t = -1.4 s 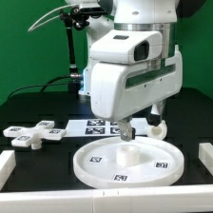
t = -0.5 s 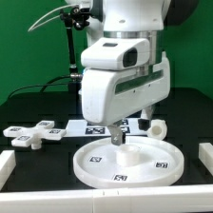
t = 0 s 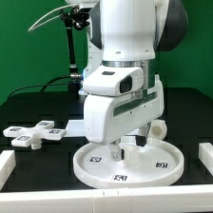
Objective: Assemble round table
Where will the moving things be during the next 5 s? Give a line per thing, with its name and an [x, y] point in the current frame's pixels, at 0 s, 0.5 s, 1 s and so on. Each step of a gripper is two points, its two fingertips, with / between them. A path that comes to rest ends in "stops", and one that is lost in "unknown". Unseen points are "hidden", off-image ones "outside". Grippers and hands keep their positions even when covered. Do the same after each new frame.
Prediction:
round white tabletop: [128, 162] [132, 163] [135, 164] [138, 165] [145, 166] [151, 168] stops
gripper: [120, 158]/[139, 146] [119, 162]/[138, 150] [123, 160]/[134, 152] [131, 163]/[142, 154] [147, 167]/[158, 159] [145, 169]/[159, 157] [133, 147]/[151, 136] [135, 125]/[159, 118] [129, 125]/[160, 120] [135, 123]/[168, 121] [137, 124]/[169, 124]

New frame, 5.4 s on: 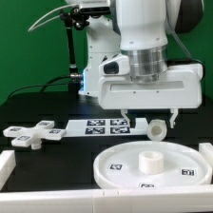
white cylindrical table leg: [156, 128] [156, 128] [156, 128] [156, 128] [156, 128] [156, 118] [155, 106] [158, 103] [160, 99] [161, 112] [156, 107]
gripper: [136, 128]/[167, 128] [137, 126]/[169, 126] [139, 125]/[170, 125] [140, 128]/[171, 128] [140, 133]/[170, 134] [145, 134]/[164, 134] [145, 115]/[165, 114] [147, 106]/[169, 104] [147, 104]/[171, 101] [150, 106]/[174, 103] [144, 97]/[170, 94]

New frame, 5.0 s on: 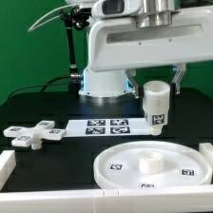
white cylindrical table leg: [156, 107] [155, 115] [153, 123] [151, 131] [150, 133] [150, 135] stops
gripper: [144, 97]/[170, 94] [142, 106]/[166, 104] [140, 112]/[164, 111] [140, 118]/[163, 116] [140, 123]/[163, 121] [135, 123]/[168, 121] [130, 112]/[167, 109] [130, 118]/[166, 114] [133, 122]/[168, 116] [132, 125]/[163, 119] [137, 124]/[159, 120]

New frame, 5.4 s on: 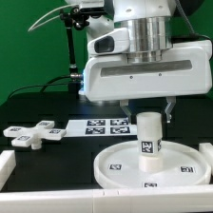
gripper: [137, 124]/[161, 122] [140, 122]/[159, 123] [143, 120]/[158, 123] [148, 120]/[150, 125] [153, 120]/[148, 127] [152, 119]/[159, 127] [145, 121]/[171, 124] [142, 122]/[179, 121] [141, 125]/[180, 118] [140, 126]/[176, 117] [149, 133]/[170, 121]

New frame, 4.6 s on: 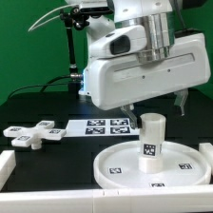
gripper: [140, 127]/[174, 117] [150, 134]/[167, 122] [148, 137]/[156, 124] [154, 135]/[154, 125] [153, 133]/[154, 125] [147, 133]/[156, 125] [141, 132]/[161, 126] [140, 131]/[164, 128] [139, 129]/[163, 130] [141, 128]/[162, 131] [147, 127]/[157, 133]

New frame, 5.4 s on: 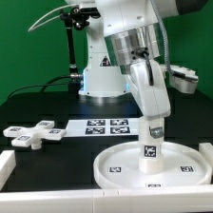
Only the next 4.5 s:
round white tabletop: [152, 168] [152, 168] [152, 168] [152, 168] [152, 168] [152, 168] [152, 168] [150, 168] [148, 168] [148, 168]
white cylindrical table leg: [152, 140] [152, 140] [152, 140] [152, 140] [152, 140] [152, 140] [152, 140] [150, 140] [148, 140] [147, 140]
gripper: [151, 126]/[156, 134] [148, 125]/[166, 135] [139, 127]/[172, 131] [136, 130]/[176, 127] [142, 132]/[179, 124] [145, 134]/[174, 123] [150, 135]/[164, 125] [153, 137]/[155, 126] [159, 139]/[154, 129] [157, 139]/[144, 130]

